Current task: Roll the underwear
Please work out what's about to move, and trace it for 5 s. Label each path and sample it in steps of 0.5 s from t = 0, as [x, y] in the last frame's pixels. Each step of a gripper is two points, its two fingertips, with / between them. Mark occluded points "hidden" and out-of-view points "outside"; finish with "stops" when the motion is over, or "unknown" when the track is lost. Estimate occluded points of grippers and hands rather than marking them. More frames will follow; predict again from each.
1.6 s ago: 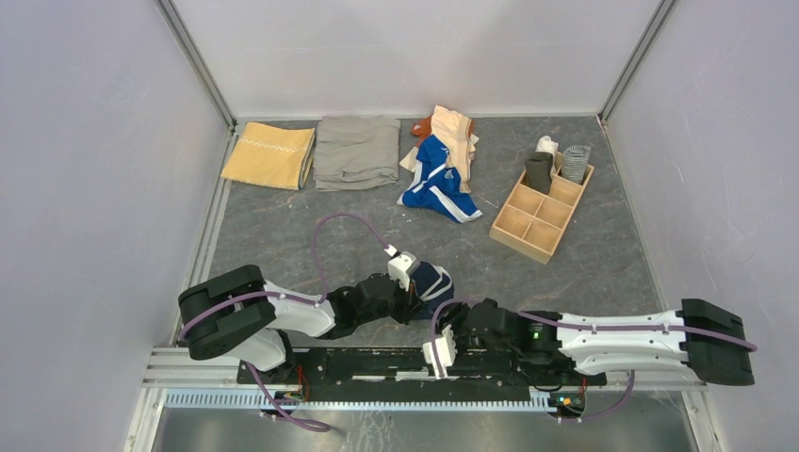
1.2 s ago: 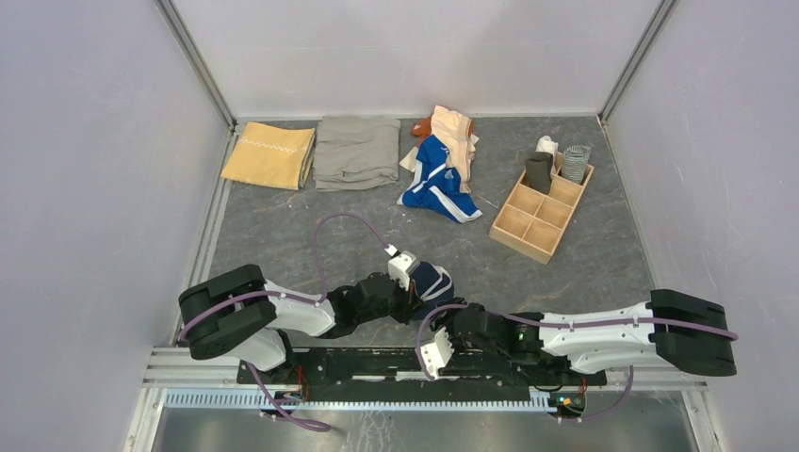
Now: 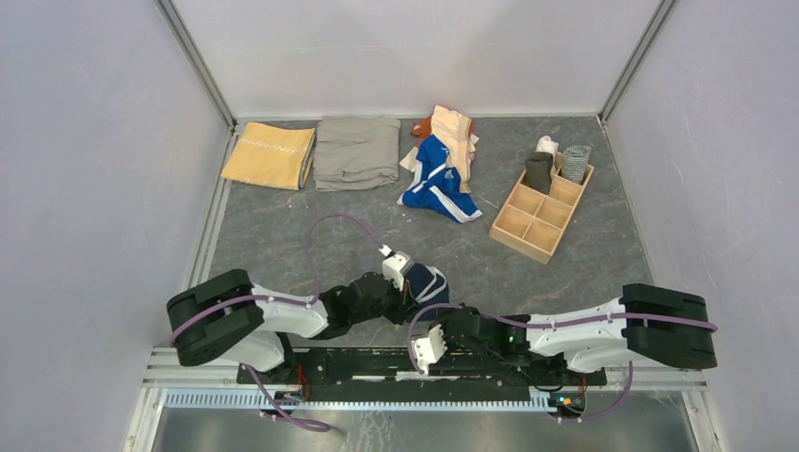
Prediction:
navy underwear with white trim: [426, 292] [410, 305] [401, 312] [403, 311] [404, 307] [406, 307] [406, 307] [402, 305] stops
robot's left gripper: [421, 305]/[421, 305] [389, 292]/[389, 292] [375, 287]/[375, 287] [386, 292]/[386, 292] [402, 311]/[402, 311] [407, 319]/[407, 319] [404, 315]/[404, 315] [401, 311]/[401, 311] [397, 309]/[397, 309] stops
robot's right gripper: [437, 311]/[437, 311] [419, 331]/[419, 331] [408, 334]/[408, 334] [413, 330]/[413, 330] [415, 325]/[415, 325] [415, 324]/[415, 324] [415, 324]/[415, 324] [415, 316]/[418, 313] [417, 294]/[421, 287] [413, 321]/[411, 302] [413, 325]/[409, 307]

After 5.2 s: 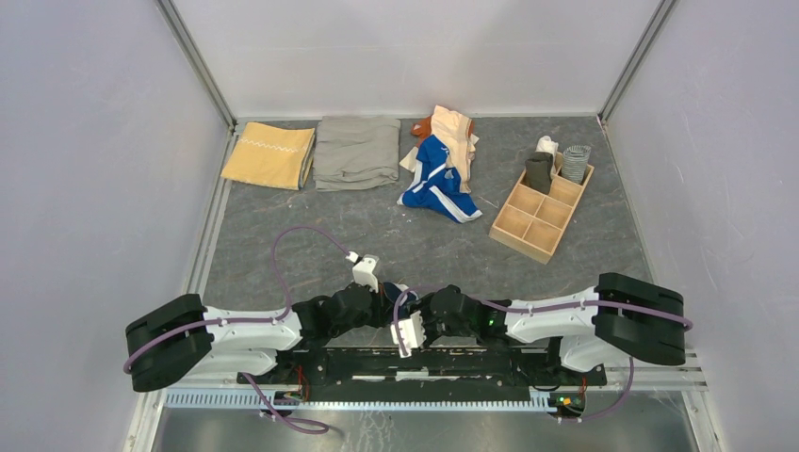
robot's left gripper: [397, 306]/[397, 306] [397, 306]/[397, 306] [396, 306]/[396, 306] [386, 291]/[386, 291] [369, 280]/[369, 280] [387, 294]/[387, 294] [394, 308]/[394, 308] stops
robot's right gripper: [411, 323]/[407, 306] [407, 323]/[403, 308] [404, 313]/[404, 313] [404, 322]/[404, 322] [402, 320]/[402, 320] [402, 318]/[402, 318] [404, 316]/[404, 316] [404, 315]/[404, 315] [410, 308]/[413, 302] [414, 307]/[416, 295] [405, 321]/[402, 306]

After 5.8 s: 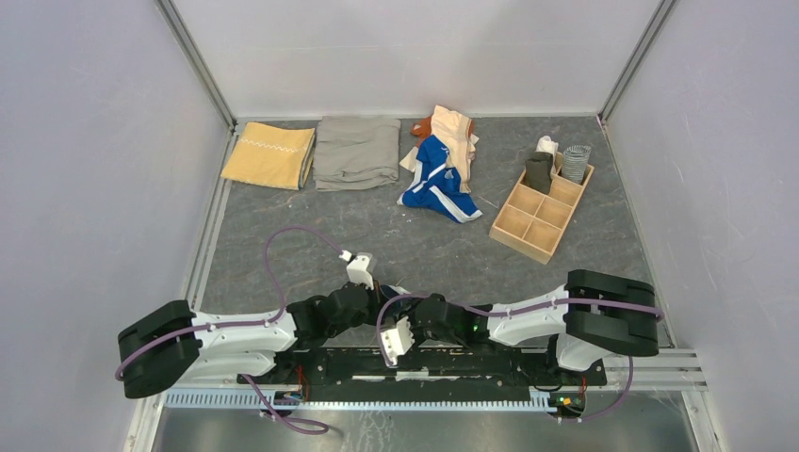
navy underwear with white trim: [397, 301] [393, 301] [387, 306] [385, 313] [386, 317] [386, 317] [382, 314] [380, 309] stops
robot's left gripper: [394, 303]/[394, 303] [390, 302]/[390, 302] [376, 295]/[376, 295] [370, 292]/[370, 292] [380, 299]/[380, 299] [383, 301]/[383, 301] [375, 298]/[375, 298] [371, 299]/[371, 299] stops
robot's right gripper: [405, 313]/[402, 302] [402, 304]/[402, 304] [399, 319]/[399, 319] [398, 321]/[398, 321] [391, 325]/[391, 325] [388, 321]/[388, 321] [386, 317]/[386, 317] [384, 313]/[385, 313] [387, 306]/[392, 302] [396, 298]/[404, 290] [408, 258]/[427, 232]

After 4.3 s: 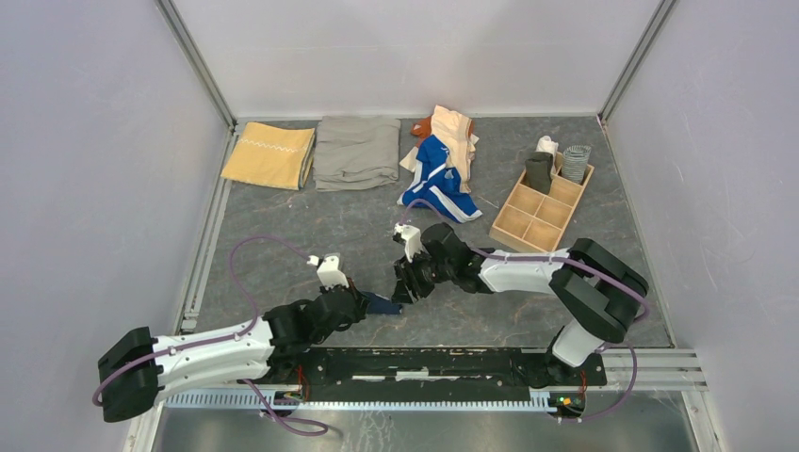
navy underwear with white trim: [381, 303] [381, 303] [381, 303] [381, 303] [381, 303] [381, 304] [385, 298] [414, 257] [479, 220] [544, 184] [561, 174]
robot's left gripper: [368, 298]/[368, 298] [369, 297]/[369, 297] [369, 297]/[369, 297] [369, 297]/[369, 297] [369, 297]/[369, 297] [369, 297]/[369, 297] [370, 287]/[370, 287] [369, 269]/[378, 269] [365, 263]/[374, 263] [373, 266]/[379, 266] [378, 267]/[381, 267]
robot's right gripper: [392, 299]/[400, 291] [405, 268]/[418, 251] [388, 280]/[400, 257] [373, 302]/[382, 283] [371, 307]/[377, 293] [375, 305]/[377, 300] [380, 305]/[380, 305] [419, 240]/[419, 240] [542, 170]/[542, 170] [571, 181]/[571, 181] [564, 181]/[564, 181]

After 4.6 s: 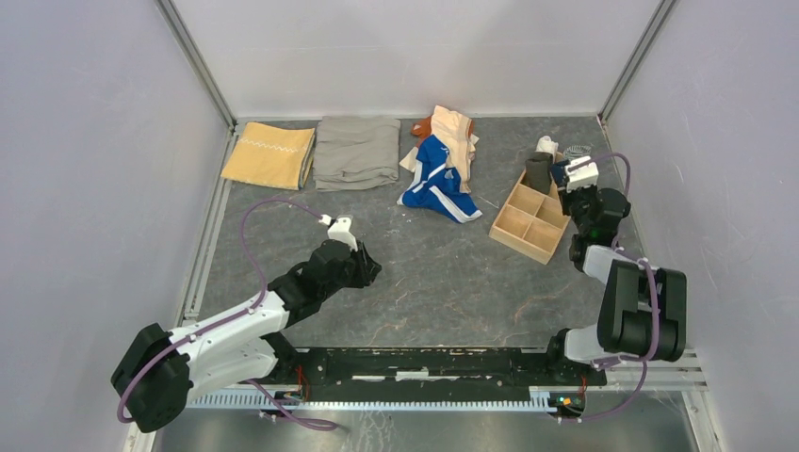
robot's left gripper: [375, 266]/[380, 266] [379, 267]/[381, 268] [380, 270]/[381, 270] [381, 270]/[381, 270] [382, 270]/[382, 270] [382, 270]/[382, 270] [382, 269]/[382, 269] [379, 268]/[380, 268] [353, 251]/[376, 250] [316, 237]/[348, 231] [290, 246]/[324, 238]
robot's right gripper: [566, 181]/[566, 181] [564, 178]/[564, 178] [567, 177]/[567, 177] [566, 182]/[566, 182] [566, 184]/[567, 184] [564, 186]/[571, 183] [562, 179]/[584, 172] [572, 155]/[597, 151] [536, 158]/[572, 155] [513, 227]/[544, 222] [489, 247]/[517, 231]

